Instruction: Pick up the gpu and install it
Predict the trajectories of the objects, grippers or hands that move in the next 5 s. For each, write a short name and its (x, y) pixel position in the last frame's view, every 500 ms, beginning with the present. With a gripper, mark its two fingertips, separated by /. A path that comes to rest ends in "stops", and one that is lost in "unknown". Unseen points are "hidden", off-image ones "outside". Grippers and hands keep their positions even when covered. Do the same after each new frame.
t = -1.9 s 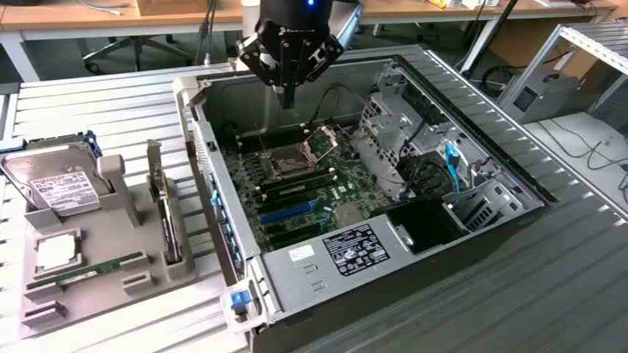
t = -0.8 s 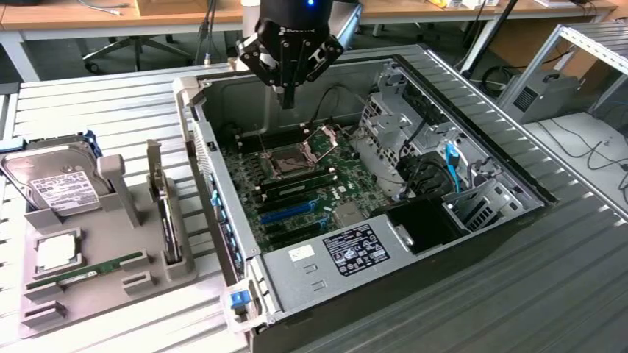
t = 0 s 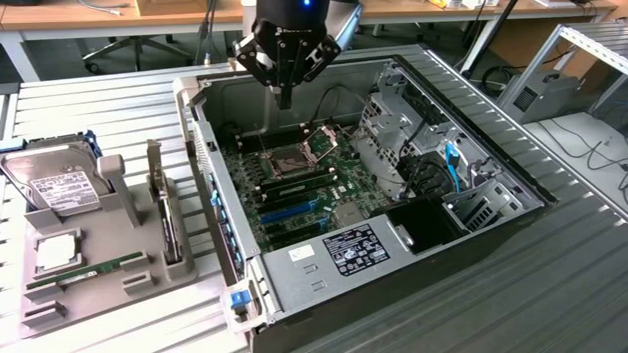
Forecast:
gripper: (283, 102)/(283, 102) (277, 103)/(277, 103) (267, 104)/(267, 104) (257, 106)/(257, 106) (245, 107)/(245, 107) (229, 109)/(229, 109) (210, 112)/(210, 112) (188, 115)/(187, 115) (172, 117)/(171, 117) (158, 119)/(157, 119) (145, 121)/(145, 121)

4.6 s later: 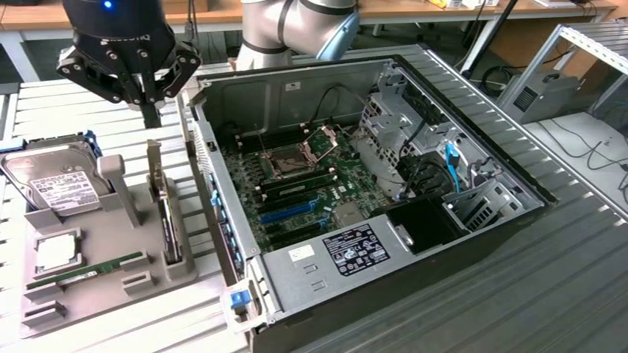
gripper: (153, 119)/(153, 119) (145, 121)/(145, 121) (145, 121)/(144, 121) (144, 125)/(144, 125) (144, 131)/(144, 131) (145, 141)/(144, 141) (144, 150)/(143, 150) (142, 155)/(142, 155) stops

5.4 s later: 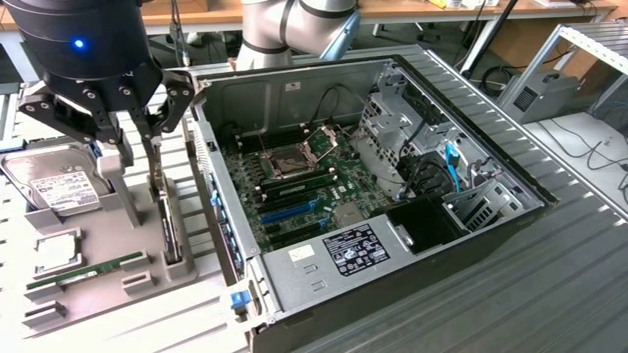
gripper: (148, 155)/(135, 157) (155, 153)/(128, 158) (155, 153)/(128, 158) (155, 154)/(128, 158) (156, 158)/(129, 162) (157, 162)/(131, 166) (159, 167)/(133, 171) (162, 175)/(137, 179) (164, 182)/(140, 186) (165, 187)/(142, 191) (167, 191)/(144, 196)

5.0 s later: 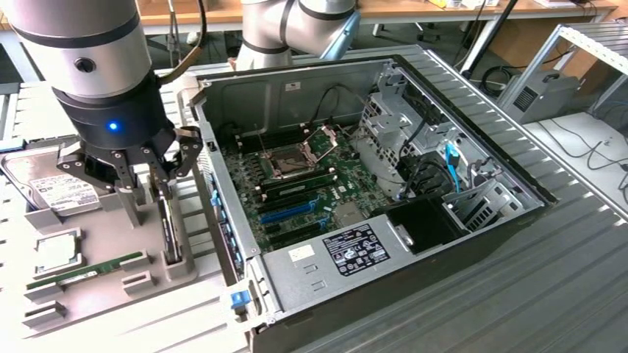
gripper: (167, 191)/(144, 196) (167, 192)/(144, 196) (167, 193)/(144, 197) (168, 195)/(146, 200) (169, 199)/(147, 203) (170, 202)/(148, 207) (172, 206)/(150, 211) (173, 207)/(151, 211) (173, 207)/(152, 211) (176, 206)/(149, 212) (178, 210)/(150, 216)

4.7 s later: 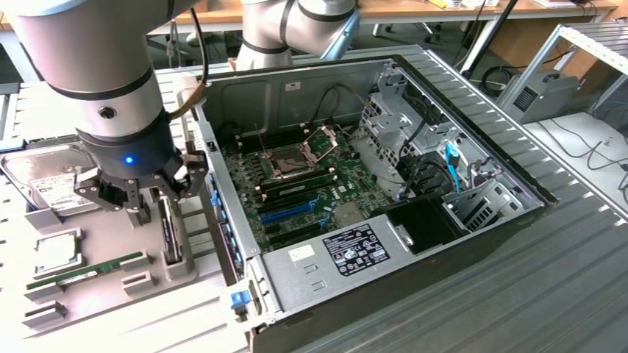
gripper: (177, 208)/(149, 213) (178, 212)/(151, 218) (179, 214)/(152, 220) (179, 216)/(153, 221) stops

